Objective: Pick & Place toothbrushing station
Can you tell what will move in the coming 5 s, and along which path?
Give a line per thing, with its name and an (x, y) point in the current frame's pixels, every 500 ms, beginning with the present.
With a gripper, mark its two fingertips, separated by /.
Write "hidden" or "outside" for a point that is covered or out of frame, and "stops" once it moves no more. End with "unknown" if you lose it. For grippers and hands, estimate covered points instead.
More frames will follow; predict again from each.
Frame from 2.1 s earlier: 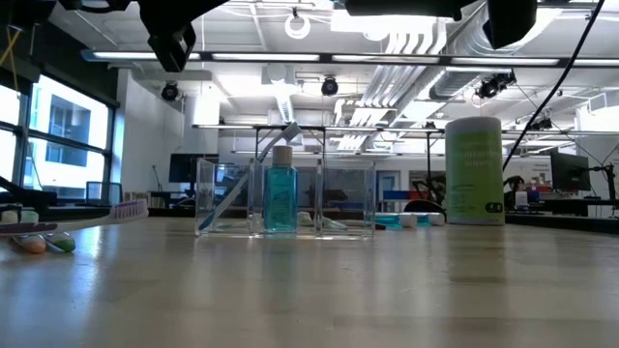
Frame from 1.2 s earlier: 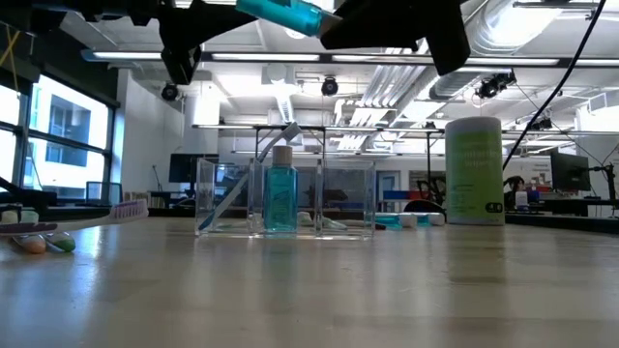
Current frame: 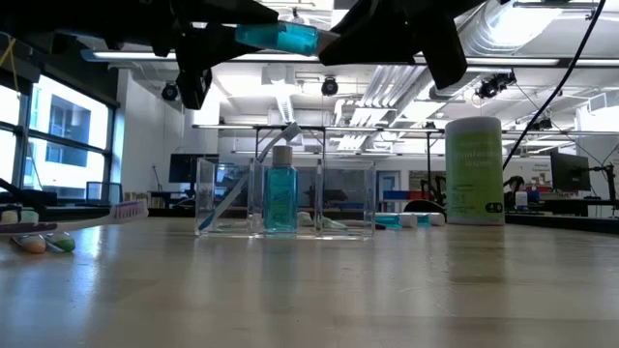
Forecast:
blue mouthwash bottle: (288, 39) (284, 23) hidden hidden hidden hidden hidden hidden hidden hidden hidden
robot's left gripper: (279, 41)/(279, 26) (276, 33)/(276, 20) outside outside outside outside outside outside outside outside outside
robot's right gripper: (325, 57)/(326, 48) (373, 60)/(382, 29) (430, 30)/(446, 30) (389, 57)/(404, 65) outside outside outside outside outside outside outside

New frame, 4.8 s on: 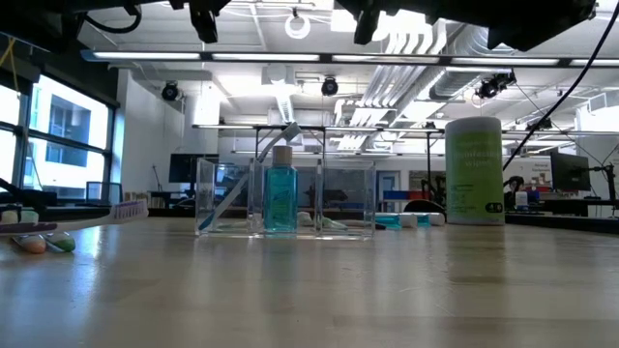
blue mouthwash bottle: hidden (276, 0) (314, 34) (318, 70) (322, 106) (322, 126) (319, 147) (317, 146) (313, 138) (308, 131) (296, 162)
clear three-compartment organizer: (285, 198) (285, 198) (285, 198) (286, 198) (286, 198) (288, 198) (309, 199) (309, 199) (307, 200) (306, 200) (299, 199)
blue mouthwash bottle: (281, 191) (281, 191) (281, 191) (281, 191) (281, 191) (283, 191) (301, 191) (300, 192) (299, 192) (298, 192) (290, 192)
blue and white toothbrush: (247, 177) (247, 177) (247, 177) (247, 177) (247, 177) (249, 177) (266, 176) (265, 176) (264, 176) (263, 176) (256, 176)
robot's left gripper: outside outside outside outside (217, 13)/outside (217, 16)/(219, 0) (216, 22)/(221, 13) stops
robot's right gripper: outside outside (329, 20)/(329, 30) (339, 50)/(338, 57) (337, 105)/(336, 107) (331, 119)/(329, 119) (327, 135)/(324, 136) (330, 137)/(326, 137) (329, 134)/(324, 134) (321, 113)/(317, 114) (308, 157)/(304, 155)

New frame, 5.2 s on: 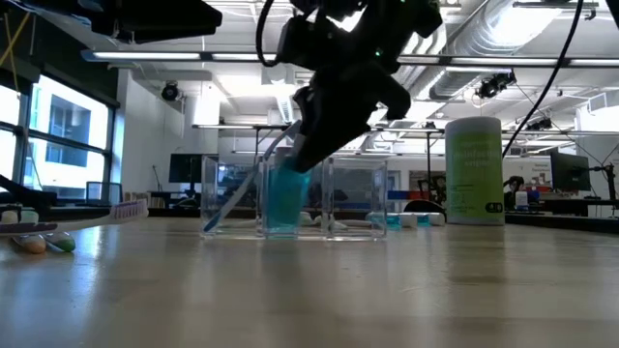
blue mouthwash bottle: (288, 185) (282, 188) (279, 189) stops
clear three-compartment organizer: (294, 198) (285, 198) (282, 198) stops
blue and white toothbrush: (251, 176) (243, 175) stops
robot's left gripper: (216, 25)/(222, 17) (216, 28)/(221, 21) (215, 34)/(220, 28) (215, 35)/(220, 29) (214, 44)/(218, 39) (208, 44)/(195, 19) (205, 40)/(186, 11) (205, 40)/(184, 10) (204, 41)/(183, 11) (203, 40)/(181, 8) (202, 44)/(180, 14)
robot's right gripper: (300, 166)/(296, 164) (288, 156)/(283, 155) (291, 138)/(284, 129) (390, 123)/(376, 113) (543, 141)/(533, 134) outside outside outside outside outside outside

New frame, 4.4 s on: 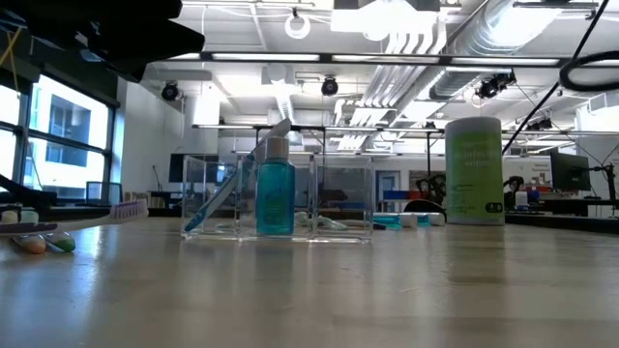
blue and white toothbrush: hidden hidden hidden hidden (478, 22) (373, 19) (334, 49) (344, 82) (337, 113) (339, 144) (341, 137)
robot's left gripper: (203, 40)/(181, 8) (203, 42)/(180, 11) (202, 45)/(180, 15) (199, 43)/(175, 11) (198, 42)/(171, 13) (196, 55)/(168, 33) (192, 67)/(163, 48) (214, 80)/(196, 66) (212, 85)/(193, 73) (212, 86)/(192, 73) (208, 100)/(190, 87)
robot's right gripper: outside outside outside (612, 133)/(611, 133) outside outside (332, 53)/(332, 54) (336, 69)/(336, 70) (328, 106)/(328, 107) (330, 111)/(330, 116) (332, 85)/(333, 92)

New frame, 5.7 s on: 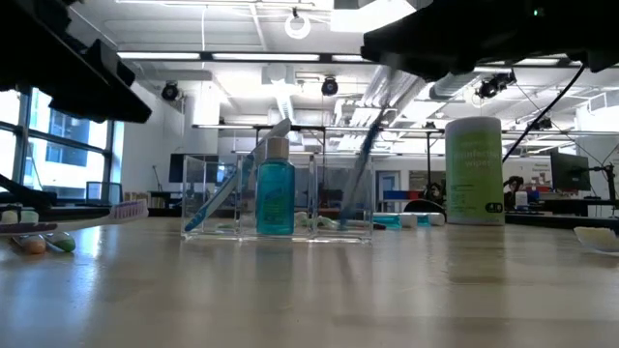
purple and white toothbrush: (60, 224) (60, 224) (41, 224) (41, 238) (46, 247) (41, 247) (40, 246) (40, 246) (40, 246) (114, 245) (165, 247)
orange and white toothbrush: (23, 239) (23, 239) (23, 239) (20, 239) (16, 239) (14, 239) (14, 239) (14, 239) (14, 239) (45, 238) (58, 240)
green and white toothbrush: (51, 237) (51, 237) (51, 237) (43, 236) (37, 235) (37, 235) (37, 235) (37, 235) (37, 235) (66, 233) (74, 234)
robot's left gripper: (148, 115)/(106, 91) (119, 176)/(86, 161) (94, 235)/(75, 222) (92, 243)/(76, 232) (133, 197)/(111, 177) outside outside outside outside (22, 241)/outside (58, 218)/(25, 193)
robot's right gripper: (364, 43)/(362, 54) (363, 48)/(361, 57) (362, 51)/(360, 57) (362, 60)/(360, 67) (366, 60)/(362, 71) (376, 48)/(369, 61) (377, 48)/(369, 61) (378, 53)/(370, 65) (378, 56)/(371, 67) (379, 57)/(371, 68) (378, 64)/(371, 75)

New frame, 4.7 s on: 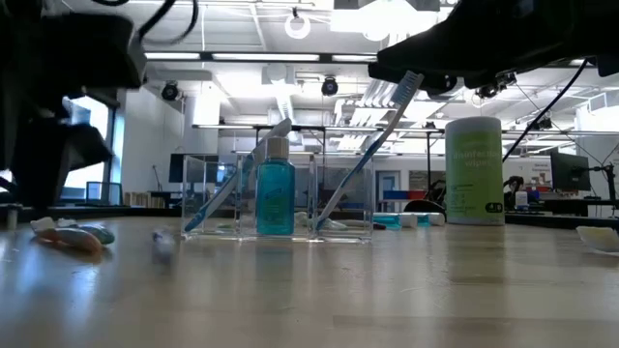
orange and white toothbrush: (66, 238) (53, 241) (57, 240) (58, 240) (58, 240) (58, 240) (58, 240) (56, 239) stops
green and white toothbrush: (85, 232) (67, 236) (69, 236) (70, 236) (70, 236) (70, 236) (70, 236) (64, 236) (56, 236) stops
robot's left gripper: (49, 210)/outside (8, 241)/outside (20, 238)/outside (23, 203)/(5, 172) (12, 171)/outside (77, 96)/(54, 66) (73, 177)/(52, 178) (83, 220)/(66, 228) (95, 221)/(76, 232) (97, 221)/(80, 231) (90, 221)/(70, 232)
robot's right gripper: (378, 61)/(370, 72) (379, 66)/(371, 76) (379, 66)/(371, 76) (379, 68)/(371, 78) (379, 75)/(372, 84) (378, 80)/(371, 88) (377, 80)/(371, 89) (378, 84)/(372, 92) stops

